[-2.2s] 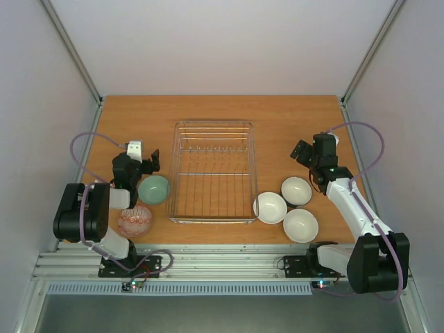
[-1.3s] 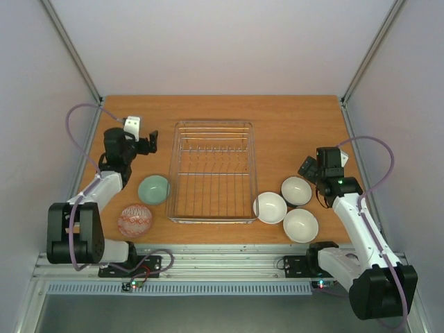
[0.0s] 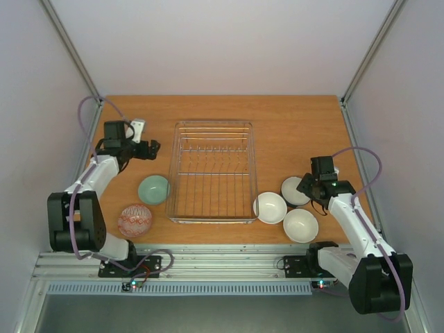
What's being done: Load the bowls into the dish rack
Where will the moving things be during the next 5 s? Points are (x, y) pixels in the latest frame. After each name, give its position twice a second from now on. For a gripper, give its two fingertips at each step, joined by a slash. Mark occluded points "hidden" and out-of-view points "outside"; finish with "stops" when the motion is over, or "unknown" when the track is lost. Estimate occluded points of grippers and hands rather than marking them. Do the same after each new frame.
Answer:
pale green bowl: (153, 189) (153, 189) (153, 189) (153, 189) (153, 186) (144, 137) (167, 142) (184, 150) (186, 147) (185, 149) (185, 153)
robot's left gripper: (139, 140)/(161, 145) (139, 160)/(157, 167) (137, 174)/(154, 181) (141, 185)/(149, 188) (145, 184)/(145, 184) (129, 127)/(130, 127) (169, 145)/(169, 145) (175, 146)/(176, 146) (177, 143)/(178, 143) (176, 146)/(176, 146) (173, 145)/(181, 148)
robot's right gripper: (302, 186)/(317, 189) (303, 182)/(319, 186) (303, 183)/(319, 186) (303, 183)/(318, 186) (302, 182)/(316, 185) (275, 149)/(291, 147) (229, 128)/(235, 123) (210, 141)/(208, 135) (198, 154)/(195, 148) (194, 157)/(193, 153) (192, 159)/(191, 156)

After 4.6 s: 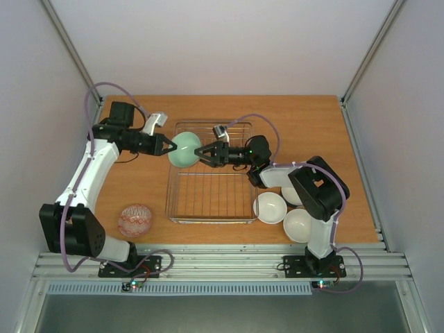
pale green bowl: (185, 149) (185, 153) (208, 144) (231, 131) hidden hidden hidden (234, 157) stops
robot's left gripper: (176, 146)/(176, 146) (172, 144)/(182, 148) (159, 138)/(178, 145) (157, 139)/(177, 145) (158, 140)/(177, 146) (158, 140)/(177, 146) (158, 141)/(178, 148) (162, 147)/(180, 154) (155, 147)/(174, 156) (130, 195)/(143, 206) (120, 203)/(132, 216)
robot's right gripper: (194, 157)/(193, 153) (192, 161)/(191, 157) (199, 147)/(210, 136) (229, 155)/(246, 143) (236, 155)/(252, 141) (234, 156)/(250, 143) (230, 161)/(245, 148) (228, 163)/(243, 150) (223, 147)/(243, 130) (236, 152)/(258, 138) (237, 153)/(259, 140)

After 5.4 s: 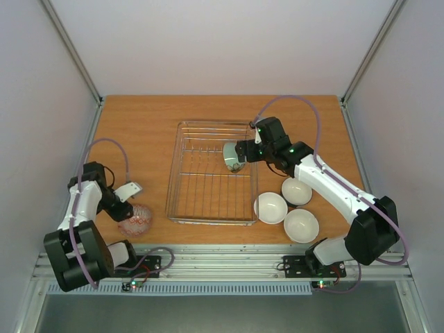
red and blue patterned bowl: (135, 221) (138, 220) (136, 176) (152, 159) (168, 160) (172, 160) (172, 160) (171, 161) (171, 161) (169, 161) (173, 158)
robot's left gripper: (127, 208)/(133, 215) (132, 210)/(132, 210) (122, 165)/(123, 165) (143, 152)/(143, 152) (162, 156)/(162, 156) (163, 155)/(163, 155) (163, 156)/(163, 156) (163, 156)/(163, 156) (163, 157)/(163, 157) (161, 156)/(161, 156) (158, 155)/(167, 159)
robot's right gripper: (236, 152)/(258, 140) (235, 153)/(256, 141) (220, 158)/(237, 145) (206, 161)/(217, 149) (199, 157)/(203, 146) (192, 161)/(192, 149) (185, 166)/(186, 154) (182, 170)/(185, 158) (181, 168)/(183, 158) (180, 167)/(181, 160) (178, 170)/(181, 162)

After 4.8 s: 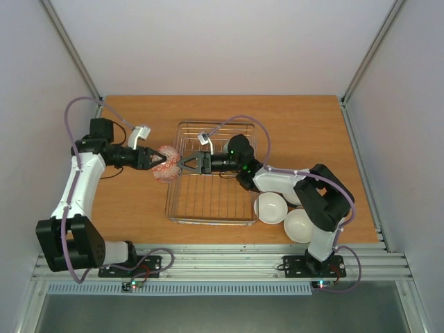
pale green bowl: (235, 157) (235, 157) (235, 157) (235, 157) hidden hidden (232, 150) (229, 143) (232, 139) stops
red and blue patterned bowl: (167, 164) (181, 149) (201, 143) hidden hidden hidden hidden hidden (198, 137) (200, 134) (202, 129)
wire dish rack: (213, 173) (213, 173) (213, 173) (213, 173) (213, 173) (212, 171) (208, 165) (204, 159) (209, 154) stops
robot's left gripper: (160, 156)/(166, 158) (151, 153)/(165, 159) (148, 153)/(163, 159) (149, 154)/(164, 160) stops
robot's right gripper: (177, 169)/(179, 162) (181, 157)/(191, 146) (195, 158)/(209, 145) (204, 153)/(218, 139) (198, 161)/(211, 147) (194, 160)/(206, 146) (191, 156)/(204, 143) (190, 154)/(203, 141) (192, 149)/(205, 137) (194, 146)/(207, 134) (192, 137)/(205, 124)

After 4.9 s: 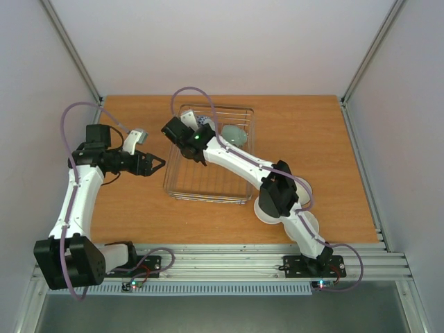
red and blue patterned bowl: (202, 130) (201, 127) (200, 126) (200, 126) (198, 130) (196, 134) stops
robot's right gripper: (193, 139)/(206, 127) (192, 137)/(204, 125) (193, 137)/(205, 125) (191, 136)/(204, 123) (189, 139)/(201, 127) (187, 142)/(200, 129) (189, 139)/(205, 122) (251, 143)/(273, 133) (276, 183)/(293, 177) (280, 187)/(287, 184) (282, 182)/(283, 181)

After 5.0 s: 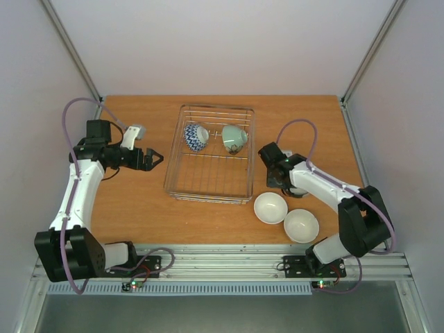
dark teal bowl with white interior: (296, 182) (267, 138) (236, 125) (216, 123) (207, 143) (196, 163) (200, 164) stops
robot's left gripper: (145, 153)/(163, 158) (146, 153)/(164, 158) (145, 151)/(163, 156) (145, 146)/(163, 151) (143, 138)/(162, 142) (141, 134)/(160, 138) (142, 138)/(161, 142) stops
robot's right gripper: (281, 180)/(282, 179) (251, 135)/(252, 134) (222, 120)/(222, 120) (213, 118)/(213, 118) (201, 140)/(201, 140) (187, 168)/(187, 167) (191, 169)/(192, 168) (188, 173)/(193, 166) (193, 157)/(201, 147) (206, 157)/(214, 149) (211, 160)/(213, 158)

